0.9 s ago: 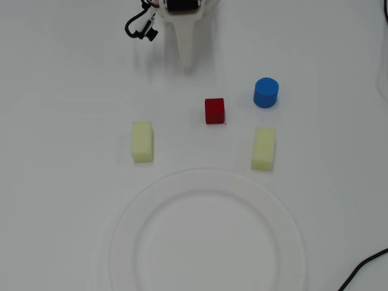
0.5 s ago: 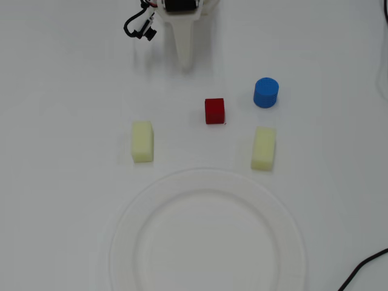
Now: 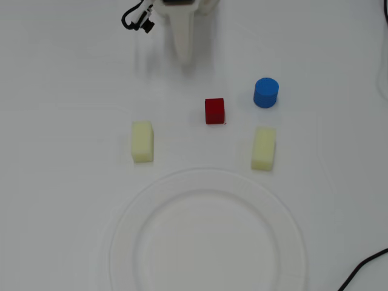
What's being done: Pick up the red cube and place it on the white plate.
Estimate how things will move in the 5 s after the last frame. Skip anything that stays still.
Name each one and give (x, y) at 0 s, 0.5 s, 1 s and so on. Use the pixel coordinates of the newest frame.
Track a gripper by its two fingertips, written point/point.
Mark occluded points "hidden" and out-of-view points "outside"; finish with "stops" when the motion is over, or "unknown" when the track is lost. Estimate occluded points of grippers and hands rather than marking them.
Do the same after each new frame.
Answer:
red cube: (215, 111) (215, 111) (212, 107) (210, 102) (208, 98) (201, 115) (202, 190) (210, 238) stops
white robot gripper: (185, 61)/(185, 63) (212, 96)/(210, 89) (213, 101)/(211, 93) (213, 105)/(211, 98) (214, 110)/(211, 103) (206, 126)/(204, 118) (206, 204)/(204, 192) (210, 209)/(207, 198) (188, 124)/(187, 119) (171, 64)/(172, 65) (176, 74)/(177, 75)

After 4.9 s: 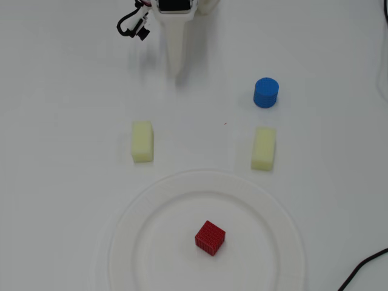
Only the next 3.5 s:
white robot gripper: (176, 75)/(176, 76) (178, 69)/(178, 71) (181, 69)/(181, 71) stops

